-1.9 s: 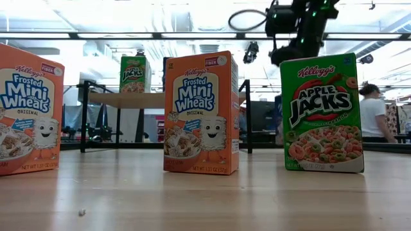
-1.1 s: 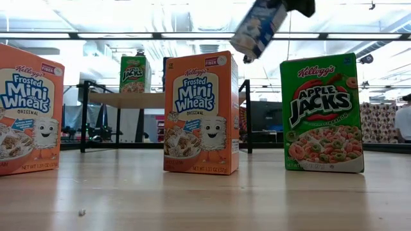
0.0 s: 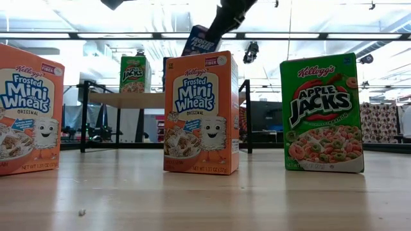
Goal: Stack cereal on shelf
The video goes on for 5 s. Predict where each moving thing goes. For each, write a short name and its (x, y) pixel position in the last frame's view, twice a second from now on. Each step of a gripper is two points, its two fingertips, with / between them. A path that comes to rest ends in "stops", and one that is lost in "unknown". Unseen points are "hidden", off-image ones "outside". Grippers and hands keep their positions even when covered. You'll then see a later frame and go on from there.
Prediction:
blue Frosted Flakes box: (199, 50) (195, 59) (190, 66) (188, 70) (189, 71) (188, 71) (184, 71) (178, 71) (175, 71) stops
robot's right gripper: (206, 38)/(207, 40) (200, 49)/(200, 49) (197, 54)/(197, 54) (194, 39)/(196, 40) (212, 38)/(213, 40) (210, 56)/(210, 56) (200, 57)/(200, 57) (193, 53)/(193, 53) (187, 56)/(187, 56) (189, 52)/(189, 52) (203, 30)/(203, 30)

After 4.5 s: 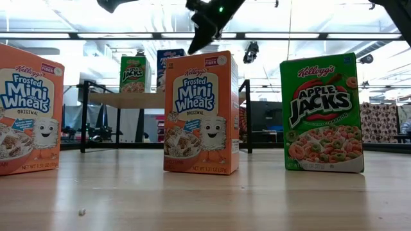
orange Mini Wheats box: (201, 113) (201, 113) (201, 113) (201, 113) (201, 113) (201, 113) (201, 113) (201, 110) (204, 55) (214, 45) (218, 53)
robot's left gripper: outside outside (152, 0)/outside outside outside outside outside outside outside outside outside
robot's right gripper: (189, 52)/(189, 52) (203, 30)/(203, 30) (222, 34)/(222, 34) (209, 5)/(209, 9) (201, 22)/(204, 45) (200, 51)/(209, 68) (202, 74)/(210, 85) (206, 75)/(211, 84) (212, 22)/(212, 37) (222, 8)/(222, 17) (223, 41)/(223, 43)

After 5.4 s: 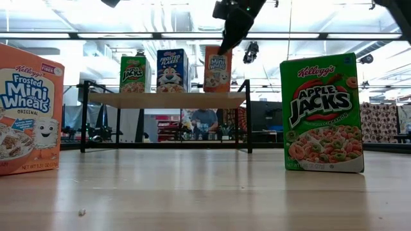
robot's right gripper: (219, 54)/(218, 56) (218, 59)/(218, 61) (218, 60)/(218, 62) (216, 63)/(216, 64) (216, 64)/(216, 66) (214, 60)/(214, 61) (215, 58)/(216, 61) (214, 58)/(214, 62) (213, 46)/(214, 51) (210, 42)/(211, 45) (211, 75)/(211, 75)

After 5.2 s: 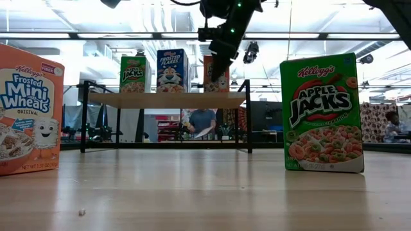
robot's left gripper: outside outside outside outside outside outside (165, 1)/outside (130, 16)/(132, 12) (12, 23)/(31, 10) (0, 46)/(26, 40) (0, 84)/(24, 80)
robot's right gripper: (213, 80)/(213, 80) (210, 79)/(210, 79) (209, 79)/(210, 79) (209, 68)/(209, 68) (215, 43)/(215, 43) (230, 28)/(230, 28) (250, 1)/(250, 2) outside stops

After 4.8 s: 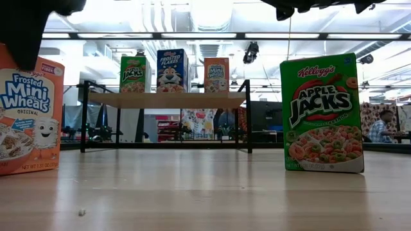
orange Mini Wheats box: (24, 110) (24, 110) (35, 85) (120, 36) (182, 20) (199, 29) (215, 37) (216, 59) (218, 66) (218, 68) (218, 71)
robot's left gripper: outside/(25, 71) (2, 85)/(20, 82) (11, 70)/(21, 65) (116, 2)/outside outside (200, 23)/(199, 22) (206, 27)/(206, 27) (208, 51)/(208, 52) (213, 54)/(213, 55) (212, 55)/(213, 57) (210, 43)/(210, 44)
robot's right gripper: outside outside outside outside (290, 7)/(290, 7) (293, 14)/(292, 15) stops

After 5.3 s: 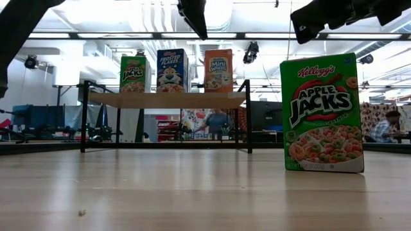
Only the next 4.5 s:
robot's left gripper: (203, 38)/(204, 37) (186, 13)/(184, 6) (180, 9)/(176, 0) (164, 33)/(162, 30) (160, 33)/(158, 31) (161, 33)/(159, 30) (161, 33)/(159, 30) (161, 33)/(159, 30) (162, 31)/(161, 28) (164, 28)/(163, 24)
robot's right gripper: (292, 15)/(292, 16) (284, 23)/(284, 23) (260, 40)/(260, 40) (241, 51)/(241, 51) (235, 61)/(235, 61) (236, 61)/(236, 61) (231, 62)/(231, 62) (230, 60)/(230, 60) (236, 50)/(236, 50) (227, 24)/(227, 24)

